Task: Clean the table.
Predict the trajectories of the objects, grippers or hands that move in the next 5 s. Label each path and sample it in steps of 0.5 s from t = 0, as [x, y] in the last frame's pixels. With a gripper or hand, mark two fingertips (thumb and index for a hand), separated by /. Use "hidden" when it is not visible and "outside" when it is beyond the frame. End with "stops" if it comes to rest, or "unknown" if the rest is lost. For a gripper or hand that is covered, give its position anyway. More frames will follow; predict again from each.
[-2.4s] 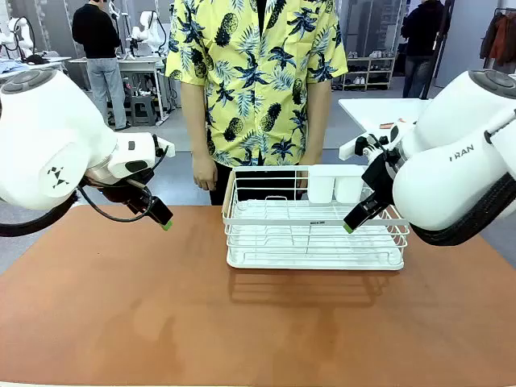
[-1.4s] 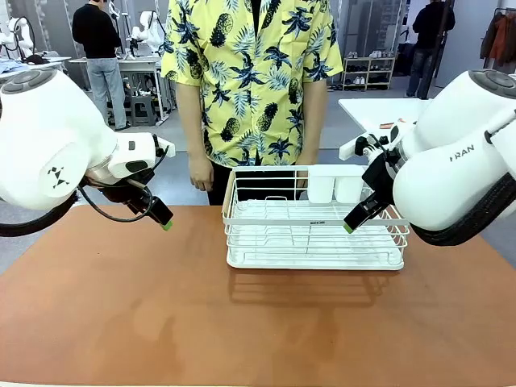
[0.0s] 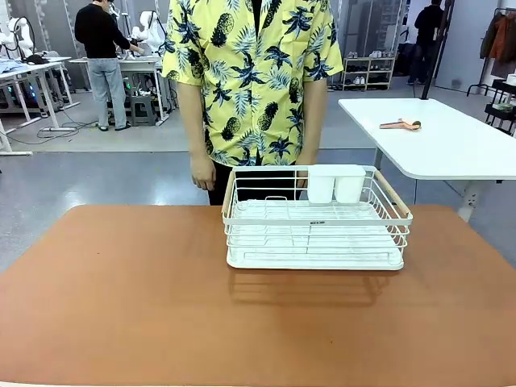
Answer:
pink-handled lint roller: [401, 124] [401, 124] [401, 124] [401, 124] [401, 124] [401, 124] [401, 121] [402, 116] [402, 112] [348, 118] [281, 126]
hand on the left: [214, 181]/[212, 189] [216, 186]/[213, 195] [218, 192]/[215, 200] [220, 198]/[216, 205] [258, 189]/[253, 197] [310, 167]/[305, 174] [311, 161]/[307, 168] [298, 160]/[295, 167] [286, 159]/[284, 166] [266, 151]/[264, 158] [245, 142]/[242, 149]
hand on the right: [297, 181]/[300, 190] [294, 174]/[298, 182] [291, 167]/[295, 175] [289, 160]/[293, 167] [314, 154]/[316, 162] [370, 124]/[378, 124] [384, 116]/[390, 118] [387, 116]/[387, 122] [390, 115]/[385, 125] [344, 116]/[338, 126] [286, 116]/[280, 127]

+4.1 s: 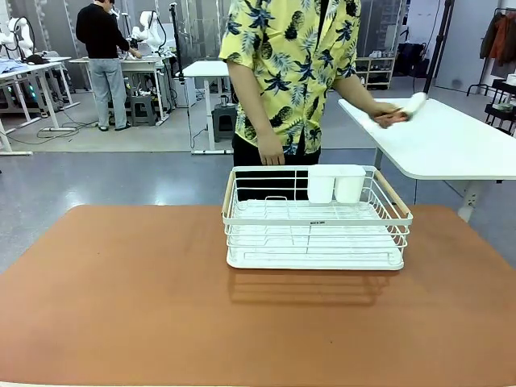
pink-handled lint roller: [402, 111] [335, 120] [267, 128] [212, 141] [124, 118] [119, 119] [122, 121] [121, 122] [123, 131] [118, 133] [114, 133]
hand on the left: [283, 159]/[281, 165] [262, 149]/[260, 156] [241, 140]/[238, 147] [210, 143]/[203, 152] [121, 116]/[104, 133] [117, 114]/[94, 131] [122, 116]/[97, 132] [121, 117]/[96, 135] [123, 125]/[93, 143] [118, 127]/[88, 144] [114, 127]/[86, 146]
hand on the right: [390, 115]/[385, 126] [332, 116]/[327, 126] [274, 117]/[269, 127] [246, 135]/[241, 143] [320, 162]/[323, 172] [344, 167]/[348, 177] [344, 167]/[348, 177] [334, 168]/[338, 178] [317, 172]/[321, 181] stops
robot's left gripper: outside outside outside outside outside outside outside outside outside [5, 78]/outside [70, 94]/[49, 136]

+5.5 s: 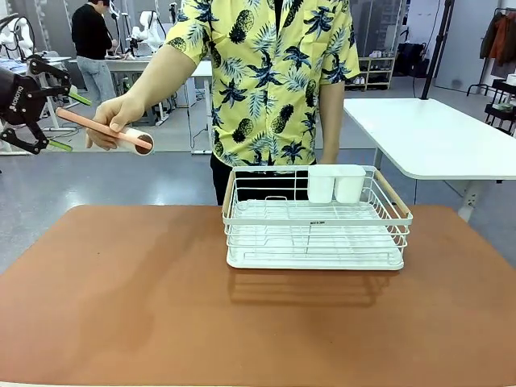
white wire dish rack: [315, 219] [315, 219] [315, 219] [315, 219] [315, 219] [315, 219] [315, 219] [314, 213] [306, 183] [286, 149] [281, 143]
hand on the left: [115, 128]/[89, 148] [108, 128]/[85, 147] [107, 129]/[84, 148] [145, 149]/[129, 164] [184, 169]/[175, 180] [207, 187]/[203, 197] [229, 192]/[223, 206] [236, 190]/[222, 205] [232, 167]/[215, 183] [223, 143]/[208, 157] [223, 139]/[210, 151]
hand on the right: [320, 173]/[324, 182] [322, 173]/[326, 182] [322, 173]/[326, 182] [319, 173]/[323, 183] [317, 173]/[321, 183] [328, 174]/[334, 183] [376, 180]/[392, 189] [375, 187]/[390, 199] [368, 163]/[386, 176] [343, 139]/[361, 152] [336, 137]/[350, 148]
robot's left gripper: [89, 107]/[72, 146] [93, 120]/[85, 139] [92, 125]/[90, 129] [90, 123]/[86, 132] [93, 126]/[90, 136] stops

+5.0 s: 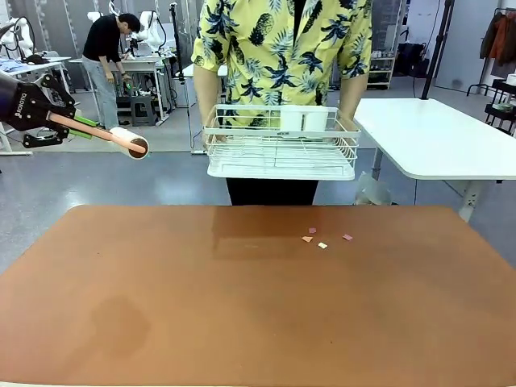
pink-handled lint roller: [109, 137] [105, 136] [121, 153] [146, 173] [163, 183] [208, 200] [244, 212] [256, 226] [256, 228] [276, 230] [359, 234]
white wire dish rack: [281, 143] [256, 138] [236, 135] [244, 132] [254, 133] [256, 134] [253, 135] stops
hand on the left: [223, 139]/[210, 151] [202, 135]/[190, 147] [187, 132]/[176, 143] [196, 130]/[184, 141] [206, 128]/[195, 140] [208, 128]/[197, 141] [205, 129]/[194, 141] stops
hand on the right: [336, 137]/[350, 148] [307, 135]/[321, 146] [287, 130]/[299, 141] [296, 128]/[308, 139] [308, 130]/[319, 142] [309, 131]/[322, 143] [306, 131]/[318, 143] stops
robot's left gripper: [93, 126]/[90, 135] [91, 125]/[87, 133] [118, 148]/[112, 152] [131, 152]/[126, 156] [141, 162]/[136, 166] [202, 189]/[197, 193] [239, 196]/[233, 200] [248, 215]/[243, 219] [248, 215]/[242, 219] [256, 215]/[251, 219] [358, 224]/[352, 228]

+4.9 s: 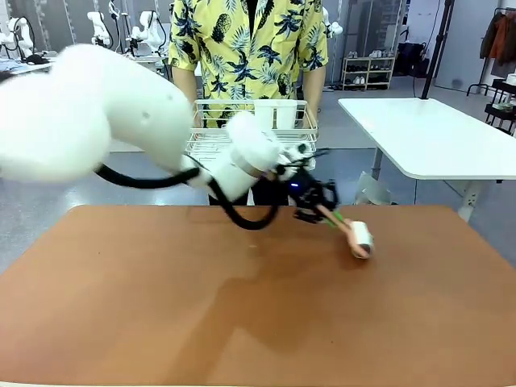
pink-handled lint roller: [352, 234] [384, 236] [311, 202] [239, 168] [96, 177] [78, 180] stops
white wire dish rack: [249, 135] [252, 135] [252, 136] [253, 136] [252, 136] [249, 137] [250, 154] [251, 171] [253, 191] [256, 211] [257, 218]
magenta paper scrap: hidden hidden hidden hidden [115, 179] [99, 181] stops
hand on the left: [202, 130]/[190, 142] [203, 131]/[192, 143] [204, 131]/[193, 143] [205, 131]/[193, 143] [202, 131]/[191, 143] [198, 131]/[187, 143] [194, 144]/[181, 157] [189, 157]/[174, 171] [184, 169]/[169, 183] [185, 180]/[170, 194] [194, 185]/[181, 194]
hand on the right: [302, 129]/[314, 141] [304, 130]/[316, 142] [305, 130]/[317, 142] [306, 130]/[318, 142] [304, 131]/[316, 143] [302, 131]/[314, 143] [308, 147]/[322, 158] [313, 163]/[329, 172] [319, 181]/[335, 189] [331, 195]/[346, 206] [335, 187]/[343, 198]
robot's left gripper: [339, 222]/[333, 226] [374, 224]/[367, 228] [352, 190]/[346, 195] [242, 154]/[235, 158] [97, 159]/[87, 159] [75, 162]/[64, 161] stops

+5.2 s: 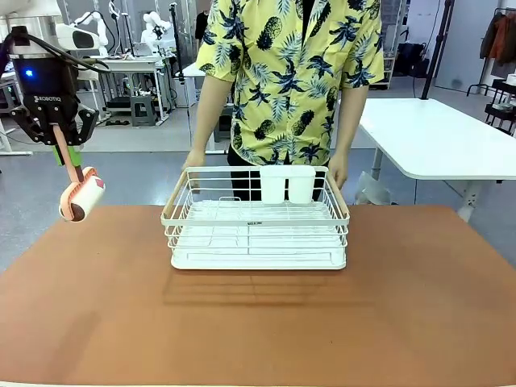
pink-handled lint roller: [79, 182] [79, 182] [89, 184] [107, 190] [118, 197] [129, 204] [136, 212] [137, 219] [134, 224] [134, 227] [133, 230]
magenta paper scrap: [100, 183] [100, 183] [100, 183] hidden hidden hidden [129, 217] stops
hand on the left: [198, 185]/[188, 191] [231, 178]/[227, 185] [226, 182]/[222, 190] [204, 184]/[200, 192] [201, 184]/[198, 193] [199, 184]/[195, 193] [199, 185]/[195, 194] [203, 186]/[200, 194] [205, 186]/[202, 195] [202, 186]/[199, 195] [198, 186]/[194, 195]
hand on the right: [333, 181]/[338, 189] [332, 174]/[335, 182] [318, 179]/[322, 188] [298, 176]/[302, 185] [295, 175]/[299, 185] [293, 174]/[297, 184] [292, 174]/[296, 184] [293, 175]/[297, 185] [293, 175]/[297, 185] [291, 174]/[295, 184] [288, 174]/[292, 183]
robot's left gripper: [76, 164]/[65, 164] [76, 164]/[65, 164] [77, 164]/[66, 164] [112, 169]/[104, 172] [119, 165]/[115, 170] [126, 186]/[123, 191] [131, 202]/[128, 208] [133, 202]/[125, 215] [126, 197]/[110, 222] [120, 191]/[100, 215] [120, 191]/[100, 215]

